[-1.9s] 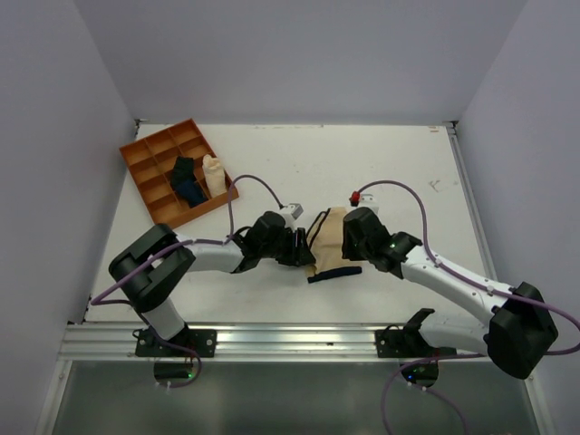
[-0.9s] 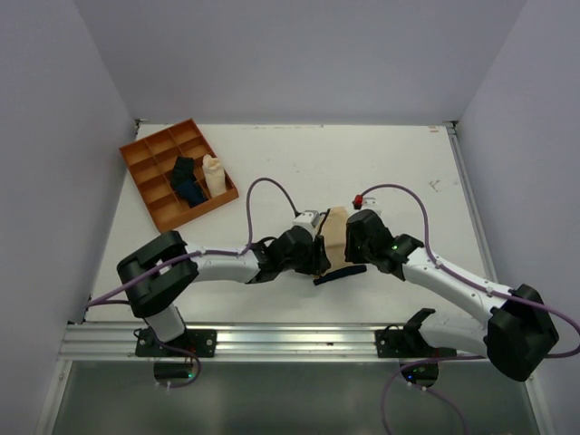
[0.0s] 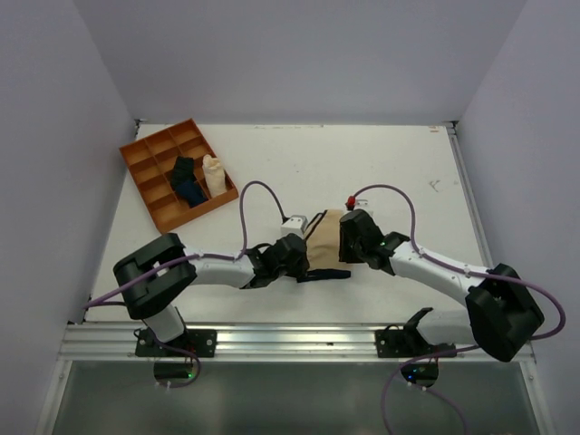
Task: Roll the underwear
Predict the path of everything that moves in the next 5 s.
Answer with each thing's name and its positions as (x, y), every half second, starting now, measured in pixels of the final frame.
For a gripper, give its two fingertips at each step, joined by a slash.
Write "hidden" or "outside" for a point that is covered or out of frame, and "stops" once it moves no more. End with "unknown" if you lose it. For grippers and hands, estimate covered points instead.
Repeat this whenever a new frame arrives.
robot's left gripper: (304, 263)/(307, 264) (290, 261)/(304, 264) (285, 250)/(300, 253) (290, 251)/(298, 253) (295, 252)/(303, 254) (304, 254)/(312, 256) (294, 245)/(303, 248) (295, 254)/(303, 256) (297, 255)/(297, 255) (292, 249)/(292, 249) (288, 247)/(296, 249)
robot's right gripper: (340, 253)/(347, 253) (339, 259)/(348, 259) (333, 261)/(343, 262) (333, 264)/(341, 264) (342, 258)/(350, 258) (333, 261)/(340, 262) (334, 264)/(339, 264) (334, 264)/(339, 264) (334, 264)/(339, 264) (335, 263)/(341, 263) (336, 262)/(344, 261)

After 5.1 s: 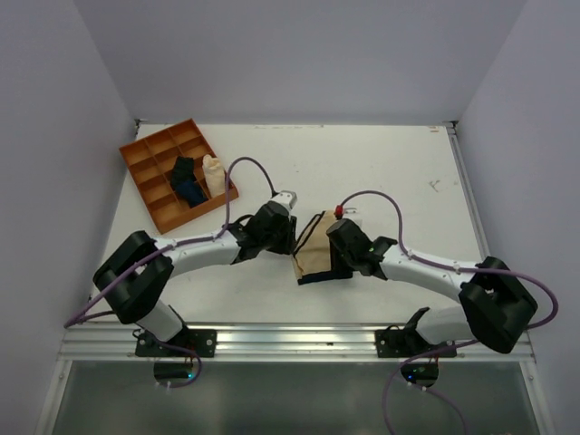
beige underwear with dark trim: (323, 248) (324, 248) (323, 248) (320, 253) (317, 261) (314, 263) (313, 262) (312, 264) (310, 262) (307, 254) (305, 250)
robot's left gripper: (285, 242)/(295, 244) (245, 219)/(255, 217) (238, 220)/(248, 217) (243, 218)/(252, 216) (293, 234)/(297, 235) (307, 247)/(310, 248) (298, 242)/(303, 242) (278, 225)/(285, 225) (308, 244)/(312, 245) (300, 235)/(305, 236) (301, 225)/(307, 227)
robot's right gripper: (333, 263)/(343, 261) (296, 265)/(311, 259) (293, 268)/(302, 263) (297, 274)/(297, 274) (300, 286)/(300, 286) (299, 284)/(299, 284) (306, 281)/(306, 281) (299, 287)/(299, 287) (301, 288)/(301, 288) (305, 276)/(305, 276) (304, 272)/(304, 272)

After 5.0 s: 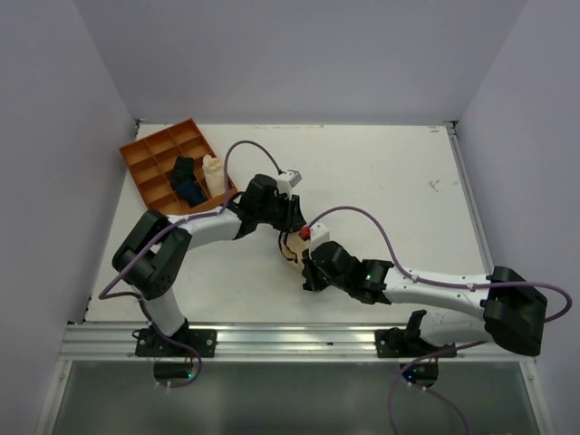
beige underwear with dark trim: (304, 250) (307, 244) (308, 242) (308, 239) stops
robot's left gripper: (301, 225)/(307, 227) (303, 232)/(307, 234) (298, 227)/(304, 229) (286, 203)/(294, 205) (294, 218)/(301, 220) (297, 226)/(303, 228) (300, 223)/(307, 226) (300, 219)/(308, 222) (296, 219)/(300, 221) (293, 232)/(293, 233) (289, 225)/(290, 225)
robot's right gripper: (304, 272)/(304, 272) (308, 257)/(308, 257) (311, 252)/(311, 252) (315, 247)/(315, 247) (317, 245)/(321, 245) (318, 238)/(328, 237) (325, 242)/(336, 241) (331, 250)/(341, 250) (327, 238)/(331, 237) (320, 243)/(324, 243) (328, 246)/(332, 246)

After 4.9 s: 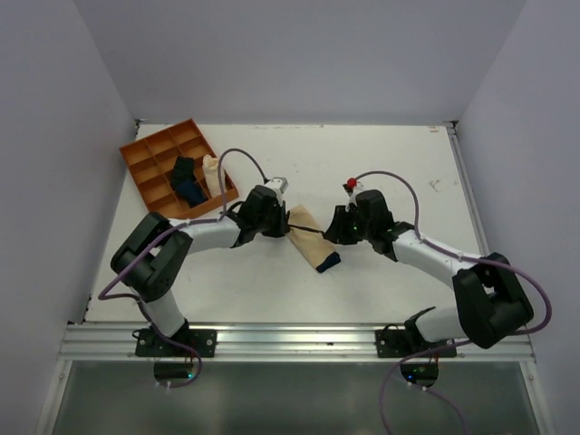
robot's left gripper: (287, 228)/(289, 229) (294, 226)/(296, 226) (294, 210)/(298, 211) (293, 244)/(296, 246) (311, 253)/(314, 255) (307, 264)/(309, 265) stops
robot's right gripper: (325, 236)/(329, 236) (330, 257)/(332, 257) (318, 266)/(322, 266) (325, 234)/(330, 234) (323, 241)/(327, 241) (320, 227)/(324, 227) (295, 232)/(298, 232) (296, 231)/(299, 231) (298, 229)/(300, 229) (300, 222)/(302, 222) (301, 218)/(303, 219)

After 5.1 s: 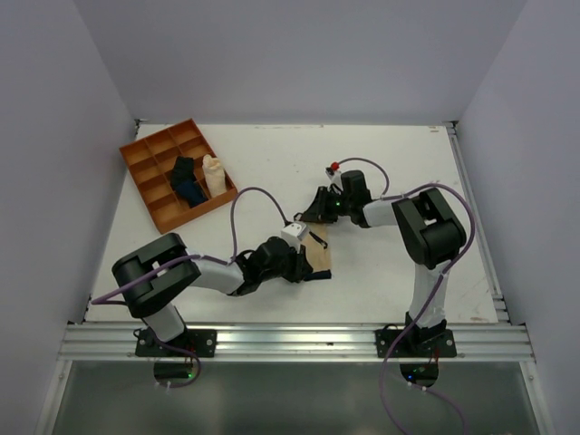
robot's left gripper: (309, 267)/(312, 268) (296, 258)/(308, 262) (278, 254)/(292, 257) (283, 262)/(294, 265) (282, 265)/(293, 267) (284, 268)/(298, 268) (291, 273)/(303, 269) (289, 264)/(298, 263) (308, 274)/(308, 275) (306, 278)/(306, 278) (305, 278)/(308, 279)
robot's right gripper: (302, 218)/(304, 218) (311, 204)/(321, 205) (319, 257)/(336, 259) (312, 263)/(329, 268) (313, 267)/(322, 269) (319, 268)/(319, 268) (316, 266)/(316, 266) (319, 266)/(319, 266) (324, 274)/(324, 274) stops

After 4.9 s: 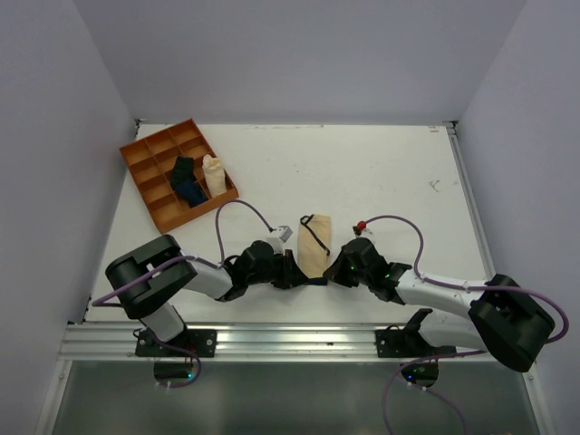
robot's left gripper: (306, 278)/(308, 279) (290, 271)/(302, 273) (298, 272)/(310, 273) (303, 272)/(305, 272) (307, 271)/(307, 271) (302, 271)/(302, 271) (304, 272)/(304, 272) (302, 274)/(302, 274) (296, 273)/(296, 273) (296, 272)/(296, 272) (285, 268)/(293, 266)
robot's right gripper: (325, 274)/(325, 274) (326, 274)/(326, 274) (326, 274)/(326, 274) (326, 274)/(326, 274) (330, 265)/(341, 265) (311, 277)/(324, 265) (298, 286)/(310, 271) (300, 280)/(308, 270) (301, 281)/(309, 272) (304, 280)/(305, 280) (302, 278)/(302, 278)

